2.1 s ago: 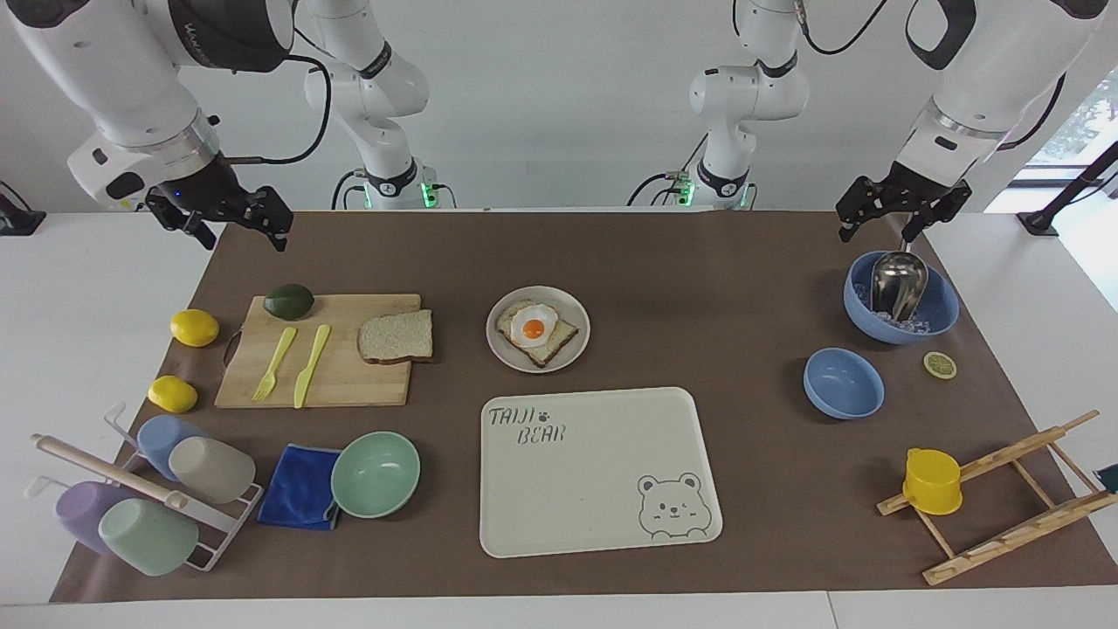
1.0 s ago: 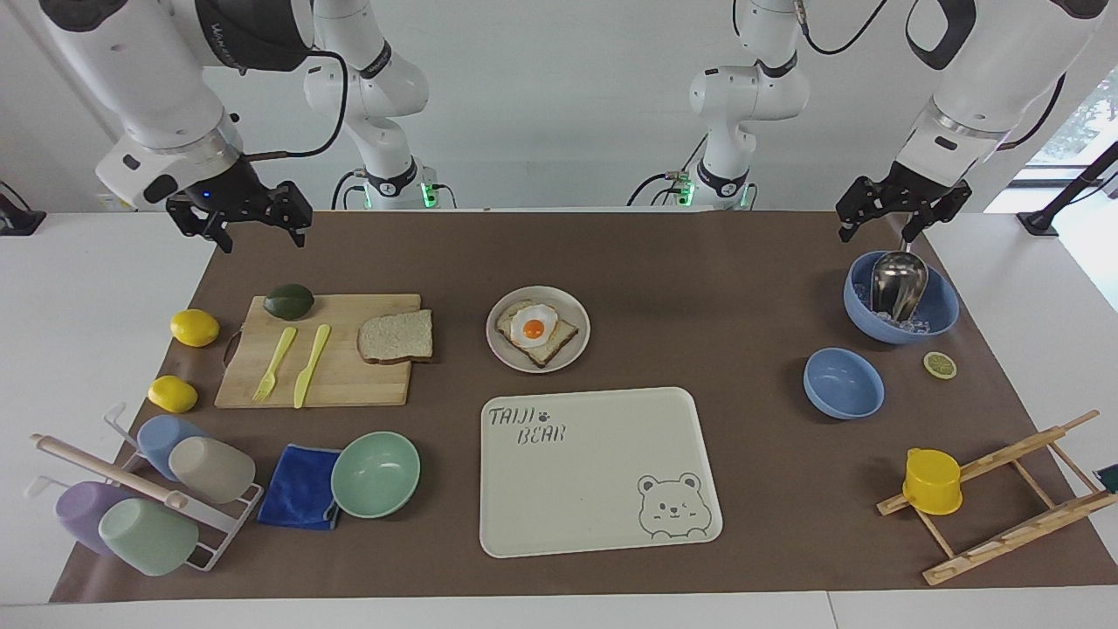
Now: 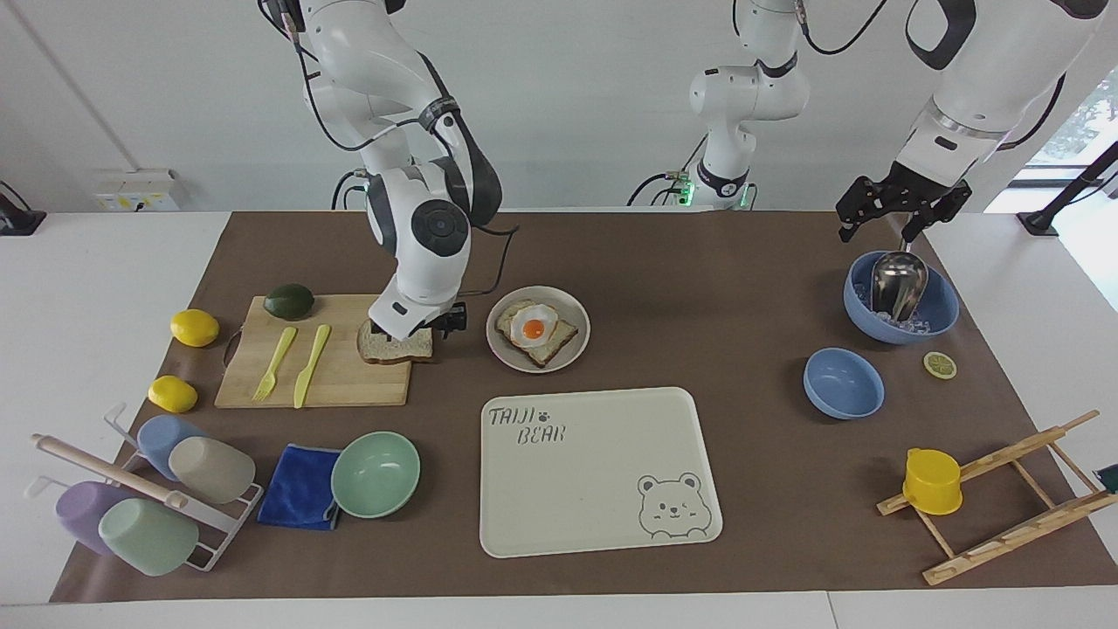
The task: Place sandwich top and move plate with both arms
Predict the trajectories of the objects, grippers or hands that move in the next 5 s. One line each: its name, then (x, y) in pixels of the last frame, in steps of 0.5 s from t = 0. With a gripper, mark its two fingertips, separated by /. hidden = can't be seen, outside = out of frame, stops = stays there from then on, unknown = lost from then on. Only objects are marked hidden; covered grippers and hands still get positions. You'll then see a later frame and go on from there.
plain bread slice: (397, 337) (397, 337) (397, 337) (397, 337) (396, 337) (393, 339) (414, 327) (464, 315) (507, 323) (517, 327) (526, 325)
robot's right gripper: (390, 337)/(440, 335) (395, 334)/(441, 332) (396, 335)/(442, 335) (394, 335)/(437, 335) (391, 336)/(433, 336) (395, 337)/(420, 336) (413, 322)/(420, 322) (492, 299)/(497, 299) (511, 312)/(515, 311) (526, 319)/(531, 318) (537, 318)/(555, 317)

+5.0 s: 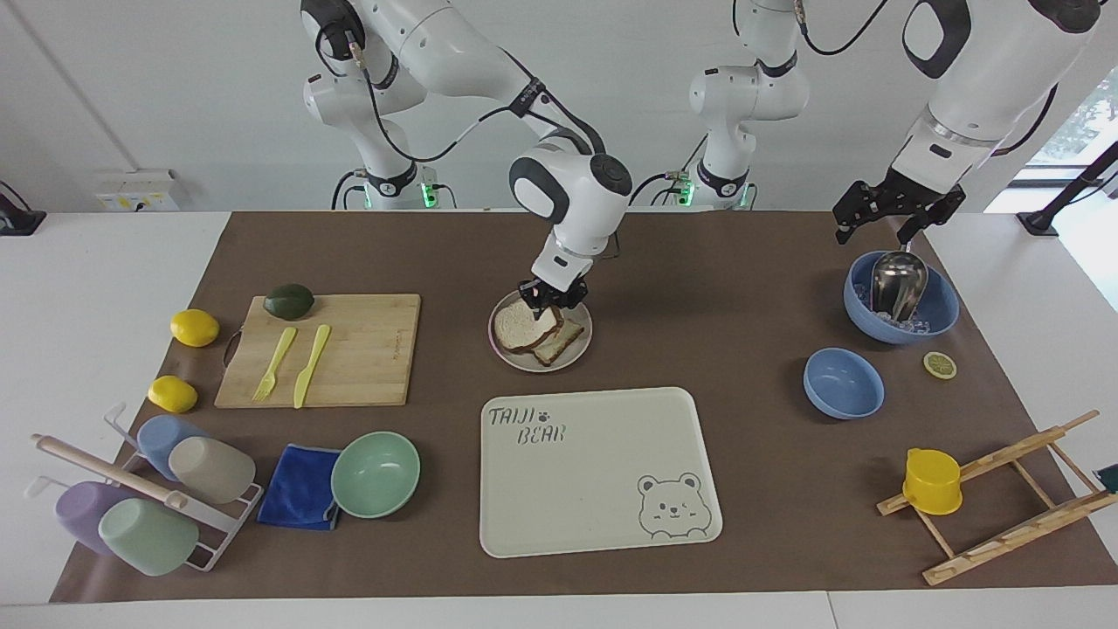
robot's left gripper: (845, 238)/(902, 238) (844, 242)/(901, 242) (791, 269)/(845, 271) (655, 324)/(702, 323) (608, 327)/(652, 328) (583, 322)/(625, 326) (580, 322)/(619, 324) (577, 325)/(610, 327) (578, 325)/(594, 326) stops
robot's right gripper: (537, 318)/(555, 317) (531, 306)/(579, 304) (397, 272)/(454, 281) (272, 237)/(333, 241) (257, 240)/(318, 241) (245, 235)/(306, 234) (238, 244)/(300, 242) (205, 237)/(266, 238) stops

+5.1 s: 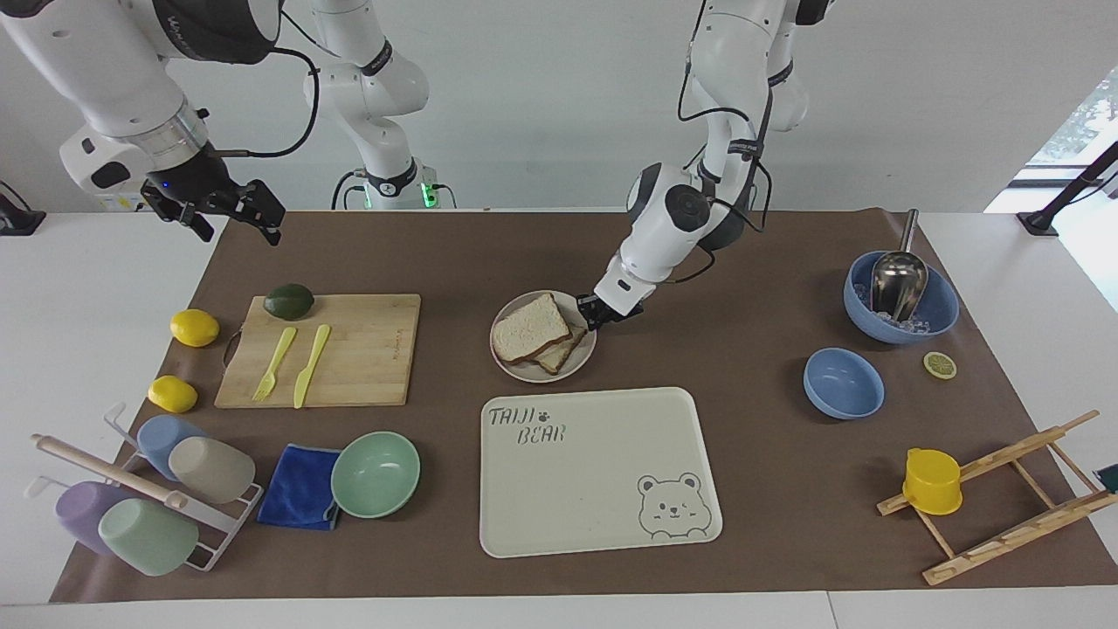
plain bread slice: (531, 328) (556, 337) (596, 434) (594, 454) stops
round white plate: (543, 335) (566, 344) (606, 437) (604, 460) stops
bread slice with fried egg: (545, 341) (568, 349) (606, 444) (603, 463) stops
robot's left gripper: (590, 326)/(591, 326) (650, 350)/(651, 349) (659, 417)/(661, 417) (654, 436)/(655, 436) (644, 437)/(673, 430) (700, 437)/(738, 423) (770, 404)/(811, 387) (813, 370)/(856, 351) (889, 270)/(938, 261) (869, 218)/(924, 217) (858, 228)/(915, 228)

